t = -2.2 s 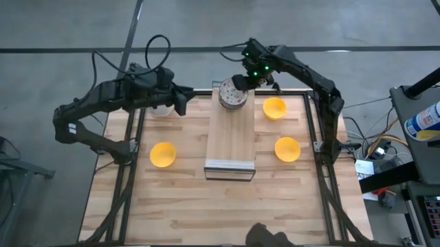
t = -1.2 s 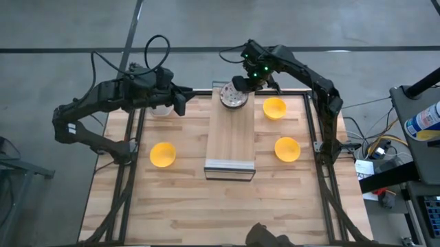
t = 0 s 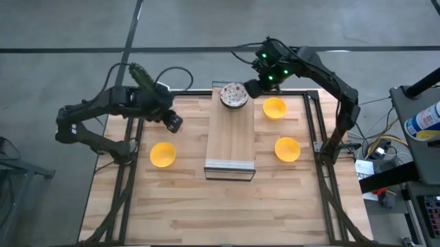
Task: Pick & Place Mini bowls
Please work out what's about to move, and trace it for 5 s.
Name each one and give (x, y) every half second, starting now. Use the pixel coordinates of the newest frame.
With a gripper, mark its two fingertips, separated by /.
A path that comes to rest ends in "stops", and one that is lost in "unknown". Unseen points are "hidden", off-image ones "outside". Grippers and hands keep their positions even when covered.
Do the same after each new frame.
yellow mini bowl: (287, 149) (287, 149) (287, 149) (287, 149) (287, 149) (289, 150) (292, 151) (292, 145) (276, 139) (259, 139) (241, 139)
robot's left gripper: (173, 114)/(177, 117) (176, 123)/(180, 126) (188, 115)/(192, 117) stops
robot's right gripper: (249, 94)/(251, 93) (270, 111)/(275, 109) (289, 133)/(299, 130) (289, 153)/(298, 150) (283, 162)/(290, 158) (280, 164)/(286, 159) (284, 163)/(284, 163) (283, 153)/(283, 153) (264, 149)/(264, 149) (231, 147)/(231, 147) (231, 150)/(231, 150)

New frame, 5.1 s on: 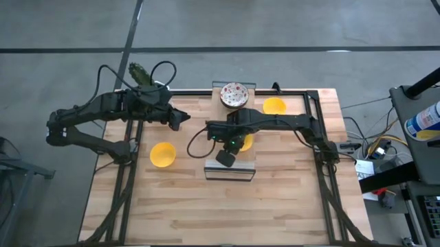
yellow mini bowl: (238, 139) (229, 139) stops
robot's right gripper: (231, 151)/(231, 150) (224, 154)/(226, 150) (223, 152)/(226, 146) (241, 122)/(246, 117) (265, 111)/(270, 107) (272, 112)/(276, 108) (282, 119)/(285, 115) (285, 121)/(288, 117) (282, 120)/(284, 115) (276, 119)/(277, 112) (275, 122)/(275, 115)

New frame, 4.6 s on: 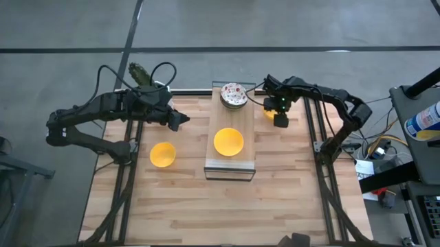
yellow mini bowl: (275, 108) (278, 107) (281, 105) (279, 106) (270, 111) (246, 124) (230, 134) (227, 139) stops
robot's left gripper: (186, 117)/(190, 118) (186, 116)/(189, 117) (187, 114)/(190, 116) (187, 115)/(190, 116) (186, 117)/(190, 119) (187, 123)/(191, 125) (187, 124)/(190, 125) (187, 124)/(190, 125) (181, 132)/(185, 134) (168, 147)/(172, 149) (156, 146)/(160, 149)
robot's right gripper: (276, 120)/(277, 112) (274, 121)/(274, 115) (275, 118)/(275, 118) (281, 111)/(281, 111) (269, 127)/(269, 127) (237, 141)/(237, 141) (231, 150)/(231, 150) (230, 155)/(230, 152) (230, 154)/(230, 146) (224, 143)/(225, 136) (221, 142)/(222, 136)

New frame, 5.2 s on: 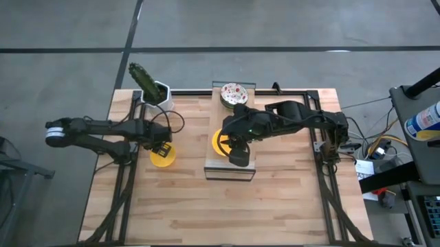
yellow mini bowl: (163, 154) (164, 155) (188, 137) (201, 131) (214, 126) (221, 128) (225, 134) (226, 138) stops
robot's left gripper: (153, 146)/(157, 148) (156, 151)/(156, 152) (180, 134)/(180, 134) (190, 110)/(190, 110) (205, 114)/(205, 114) (210, 124)/(210, 124) (217, 127)/(217, 127) (217, 130)/(219, 131) (216, 124)/(220, 126) (221, 129)/(222, 130) (217, 126)/(217, 127)
robot's right gripper: (221, 142)/(222, 136) (221, 142)/(222, 136) (222, 140)/(223, 136) (231, 128)/(231, 126) (247, 109)/(248, 107) (243, 114)/(243, 112) (245, 116)/(246, 114) stops

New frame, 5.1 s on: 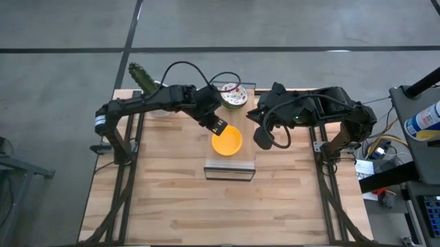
robot's left gripper: (218, 126)/(218, 126) (223, 126)/(223, 126) (221, 126)/(221, 126) (214, 116)/(214, 116) (196, 131)/(196, 131) (193, 141)/(193, 141) (183, 147)/(183, 147) (179, 147)/(179, 147) stops
robot's right gripper: (247, 116)/(248, 114) (247, 117)/(248, 115) (250, 115)/(251, 113) (247, 123)/(247, 123) (258, 133)/(258, 133) (262, 145)/(262, 145) (268, 147)/(268, 147) (272, 142)/(272, 142) stops

